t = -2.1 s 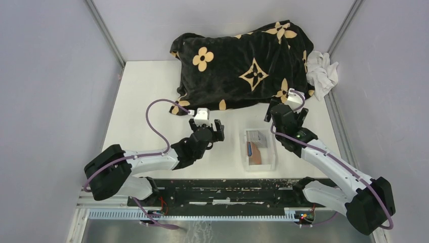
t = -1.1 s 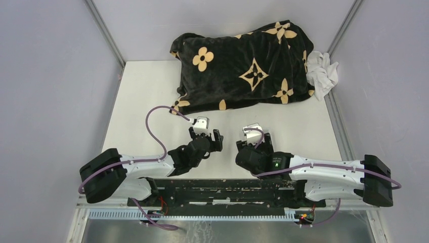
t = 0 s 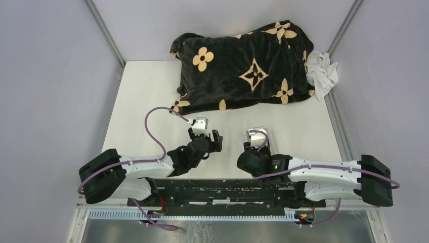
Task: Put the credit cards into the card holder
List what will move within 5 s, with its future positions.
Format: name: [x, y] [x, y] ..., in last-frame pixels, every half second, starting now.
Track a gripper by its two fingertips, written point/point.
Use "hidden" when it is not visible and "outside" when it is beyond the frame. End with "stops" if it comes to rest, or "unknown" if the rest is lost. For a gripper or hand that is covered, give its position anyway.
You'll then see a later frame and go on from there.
brown leather card holder: hidden hidden hidden hidden [254, 138] [240, 138] [227, 139] [221, 141] stops
robot's left gripper: [207, 135]/[222, 136] [206, 136]/[221, 137] [205, 135]/[220, 136] [205, 134]/[219, 136] [204, 132]/[218, 133] [209, 135]/[220, 139] [211, 138]/[220, 144] [211, 141]/[220, 146] [207, 137]/[217, 141] [210, 137]/[220, 141] [215, 136]/[215, 136]
robot's right gripper: [249, 151]/[259, 149] [256, 150]/[259, 150] [262, 150]/[263, 149] [264, 141]/[265, 140] [253, 139]/[254, 139] [235, 141]/[237, 140] [228, 135]/[229, 135] [223, 136]/[224, 136] [222, 136]/[223, 136] [223, 137]/[224, 137] [222, 140]/[223, 140]

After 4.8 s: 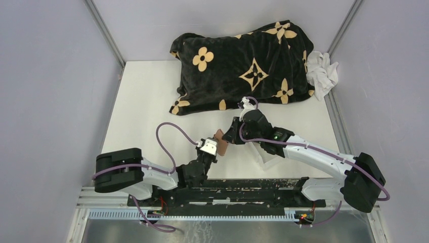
brown leather card holder: [221, 142] [221, 144] [223, 146] [223, 145] [222, 145] [220, 146] [213, 149] [215, 149] stops
robot's left gripper: [215, 137]/[217, 138] [211, 135]/[216, 137] [214, 142]/[221, 146] [213, 143]/[220, 147] [219, 142]/[220, 142] [210, 140]/[210, 140] [200, 140]/[200, 140] [201, 148]/[201, 148] [204, 146]/[205, 145] [207, 137]/[215, 137] [184, 129]/[196, 124]
robot's right gripper: [223, 138]/[223, 138] [223, 140]/[224, 140] [224, 140]/[225, 140] [224, 141]/[225, 141] [223, 140]/[224, 140] [222, 142]/[223, 142] [216, 143]/[217, 143] [217, 142]/[225, 142] [223, 136]/[232, 134] [236, 135]/[246, 132] [237, 130]/[246, 126]

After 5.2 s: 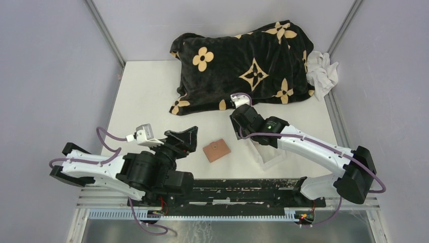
clear plastic tray: [266, 148] [266, 148] [266, 148] [266, 148] [266, 148] [266, 148] [266, 148] [266, 148] [266, 148] [266, 148] [261, 136]
robot's left gripper: [181, 132]/[194, 126] [187, 137]/[194, 127] [196, 135]/[197, 123] [212, 115]/[204, 98] [184, 57]/[165, 48] [194, 82]/[196, 79] [207, 117]/[207, 117] [217, 138]/[217, 138] [215, 146]/[215, 146] [210, 152]/[210, 152] [211, 150]/[211, 150]
robot's right gripper: [237, 130]/[247, 126] [239, 131]/[248, 127] [238, 131]/[248, 127] [238, 130]/[248, 126] [239, 130]/[249, 126] [241, 134]/[251, 129] [241, 139]/[251, 135] [247, 146]/[256, 142] [249, 150]/[256, 147] [250, 149]/[252, 148] [247, 136]/[249, 136]

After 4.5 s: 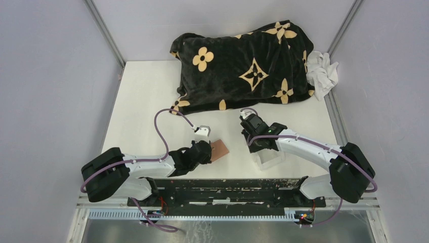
brown leather card holder: [215, 150] [217, 149] [218, 148] [218, 146] [213, 146] [209, 147] stops
clear plastic tray: [266, 148] [261, 136] [256, 129] stops
robot's left gripper: [210, 152]/[210, 152] [211, 151]/[211, 151] [211, 148]/[211, 148] [212, 146]/[212, 146] [210, 147]/[210, 147] [202, 146]/[202, 146] [199, 138]/[199, 138] [196, 151]/[196, 151] [195, 152]/[195, 152] [195, 148]/[195, 148] [196, 138]/[196, 138]
robot's right gripper: [250, 149]/[252, 148] [247, 137]/[249, 136] [239, 127]/[243, 125] [236, 120]/[246, 117] [227, 134]/[236, 129] [220, 142]/[228, 137] [219, 136]/[228, 130] [221, 128]/[222, 127] [223, 138]/[223, 138] [220, 147]/[220, 147] [218, 152]/[218, 152]

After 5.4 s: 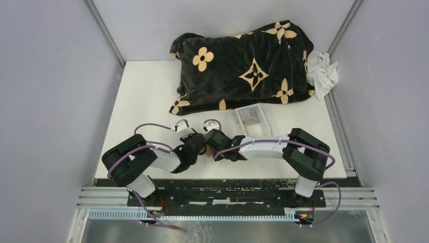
brown leather card holder: [207, 147] [206, 147] [206, 146] [205, 146] [205, 146] [205, 144] [207, 142] [208, 141] [209, 138] [210, 136] [213, 134]
robot's left gripper: [202, 134]/[202, 134] [199, 125]/[199, 125] [194, 133]/[194, 133] [195, 137]/[195, 137] [197, 141]/[198, 140] [194, 147]/[197, 145] [196, 146]/[200, 144] [198, 142]/[201, 140] [199, 141]/[201, 139] [202, 139]/[204, 137] [205, 136]/[207, 135]
robot's right gripper: [215, 154]/[215, 154] [217, 150]/[219, 149] [211, 148]/[217, 142] [207, 147]/[214, 141] [206, 146]/[213, 139] [206, 144]/[213, 138] [206, 143]/[213, 135] [206, 140]/[212, 133] [209, 136]/[212, 132] [212, 132]/[213, 131] [217, 128]/[218, 127]

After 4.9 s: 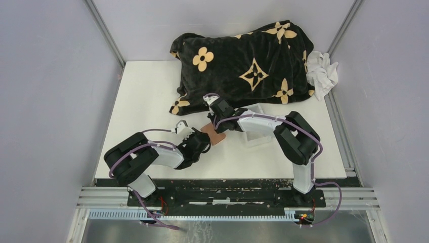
brown leather card holder: [213, 134] [213, 134] [209, 135] [205, 136] stops
robot's left gripper: [205, 136]/[206, 135] [205, 136]/[206, 135] [199, 137]/[201, 135] [194, 139]/[197, 136] [190, 141]/[196, 138] stops
robot's right gripper: [216, 129]/[217, 128] [219, 125]/[220, 125] [224, 124]/[225, 124] [227, 124]/[231, 123] [226, 108]/[243, 101] [239, 98]/[256, 93] [246, 106]/[261, 104] [244, 113]/[255, 113] [243, 112]/[252, 113] [243, 113]/[249, 114] [244, 113]/[248, 114]

